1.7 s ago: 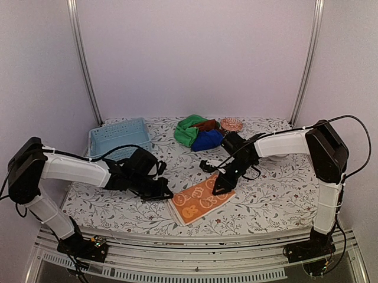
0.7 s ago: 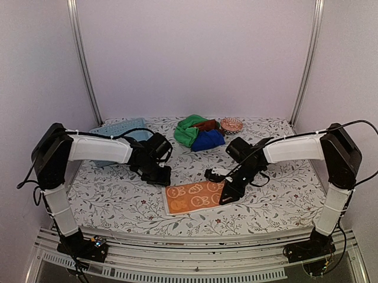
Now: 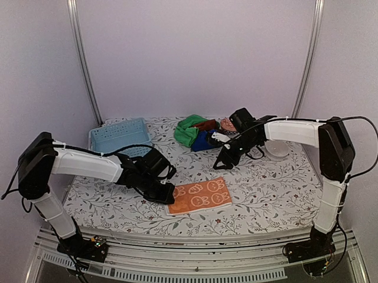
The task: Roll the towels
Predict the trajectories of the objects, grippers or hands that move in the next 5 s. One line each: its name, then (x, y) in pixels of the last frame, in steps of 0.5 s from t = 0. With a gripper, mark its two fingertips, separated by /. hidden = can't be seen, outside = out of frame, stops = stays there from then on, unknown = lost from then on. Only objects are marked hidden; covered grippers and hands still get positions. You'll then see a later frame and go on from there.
robot's left gripper: (173, 202)/(174, 202) (174, 204)/(174, 204) (182, 173)/(184, 174) (174, 165)/(179, 166) (195, 190)/(195, 190) (198, 212)/(198, 212) (198, 213)/(199, 214) (187, 185)/(194, 194) (169, 194)/(176, 204) (167, 199)/(174, 208) (168, 199)/(175, 207)
robot's right gripper: (214, 168)/(218, 160) (221, 184)/(222, 182) (227, 216)/(228, 211) (229, 190)/(230, 185) (199, 167)/(200, 166) (203, 176)/(204, 176) (210, 177)/(212, 176) (228, 159)/(230, 153) (220, 202)/(219, 193) (213, 217)/(212, 210) (214, 219)/(213, 211)

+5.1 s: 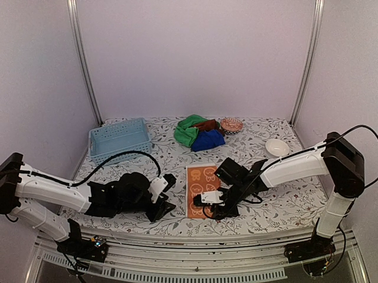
orange patterned towel: (204, 192) (206, 192) (207, 193) (208, 194) (208, 195) (208, 194) (207, 193) (206, 193) (206, 199) stops
robot's left gripper: (168, 199)/(175, 207) (183, 202)/(189, 215) (206, 210)/(209, 220) (209, 215)/(210, 218) (208, 219)/(208, 220) (207, 211)/(207, 211) (206, 211)/(207, 211) (205, 210)/(205, 210) (179, 204)/(184, 208) (200, 212)/(203, 223) (208, 215)/(210, 221)
robot's right gripper: (213, 218)/(213, 211) (217, 214)/(217, 213) (219, 215)/(219, 215) (219, 215)/(219, 215) (223, 212)/(222, 210) (236, 200)/(235, 196) (218, 218)/(216, 211) (213, 213)/(212, 210) (214, 223)/(214, 222) (214, 218)/(214, 218) (213, 218)/(213, 218)

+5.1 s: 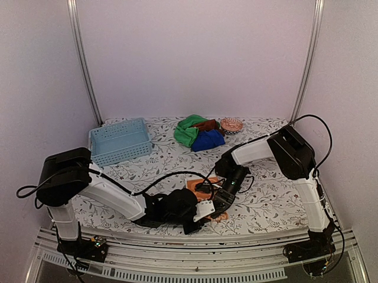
orange patterned towel: (207, 200) (209, 199) (207, 198) (206, 199) (208, 203) (210, 203) (210, 205) (211, 205) (217, 205) (216, 204) (214, 204)
robot's left gripper: (208, 216)/(209, 220) (210, 217)/(210, 218) (210, 215)/(211, 216) (209, 215)/(209, 215) (194, 207)/(198, 209) (191, 213)/(194, 222) (205, 218)/(206, 227) (209, 221)/(209, 224) (217, 218)/(217, 220) (217, 217)/(218, 218) (213, 216)/(215, 217)
robot's right gripper: (213, 218)/(213, 218) (225, 204)/(224, 202) (225, 211)/(224, 204) (217, 217)/(215, 209) (216, 221)/(216, 218) (217, 221)/(216, 221) (217, 223)/(216, 222) (220, 214)/(218, 211) (243, 193)/(242, 185) (233, 224)/(230, 212) (223, 216)/(223, 214)

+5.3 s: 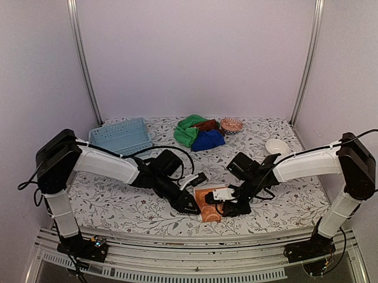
orange patterned towel: (213, 203) (214, 204) (215, 206) (216, 207) (218, 214) (213, 213) (209, 210) (207, 210) (205, 213) stops
robot's left gripper: (196, 209)/(200, 213) (198, 206)/(201, 216) (212, 211)/(213, 219) (213, 216)/(214, 218) (216, 221)/(216, 223) (213, 220)/(214, 221) (205, 214)/(206, 215) (205, 214)/(205, 214) (194, 205)/(198, 209) (181, 214)/(186, 225) (200, 217)/(202, 230)
robot's right gripper: (224, 215)/(223, 213) (222, 214)/(222, 214) (222, 215)/(222, 214) (224, 206)/(223, 204) (217, 201)/(218, 200) (232, 170)/(233, 166) (233, 205)/(231, 195) (219, 219)/(215, 207) (214, 217)/(213, 213) (212, 223)/(212, 221) (213, 221)/(213, 221)

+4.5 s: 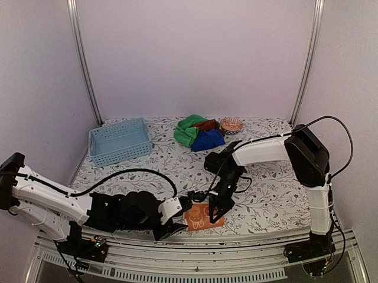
orange patterned towel: (204, 216) (204, 216) (207, 217) (212, 222) (217, 226) (219, 219) (218, 217) (215, 217) stops
robot's left gripper: (182, 215)/(187, 227) (201, 217)/(203, 230) (204, 224)/(205, 228) (207, 228)/(207, 232) (213, 227)/(214, 230) (216, 221)/(217, 223) (215, 219)/(216, 221) (211, 216)/(214, 220) (179, 203)/(187, 216) (200, 208)/(204, 227) (213, 206)/(213, 223)
robot's right gripper: (212, 222)/(212, 221) (213, 221)/(213, 221) (216, 216)/(215, 214) (215, 213)/(215, 212) (227, 189)/(228, 186) (249, 194)/(248, 183) (234, 223)/(230, 207) (225, 224)/(224, 219) (223, 221)/(222, 217) stops

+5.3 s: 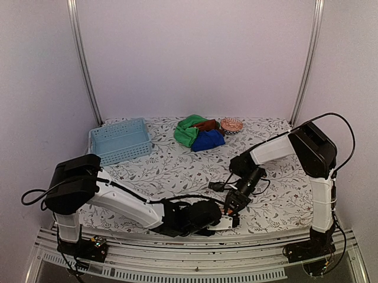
orange patterned towel: (217, 216) (221, 215) (216, 209) (208, 185) (189, 148) (146, 126) (125, 128) (129, 140) (132, 140) (135, 140) (138, 140)
robot's left gripper: (216, 207)/(215, 222) (220, 209)/(219, 218) (218, 204)/(218, 211) (205, 183)/(207, 188) (184, 148)/(188, 152) (142, 121)/(147, 122) (123, 125)/(127, 125) (127, 138)/(131, 138) (133, 141)/(137, 139) (140, 140)/(144, 138) (140, 142)/(147, 137)
robot's right gripper: (225, 218)/(225, 217) (228, 217)/(227, 216) (239, 188)/(237, 185) (248, 178)/(248, 174) (247, 177)/(247, 173) (247, 178)/(247, 175) (247, 179)/(247, 175) (247, 181)/(247, 177) (247, 183)/(247, 180) stops

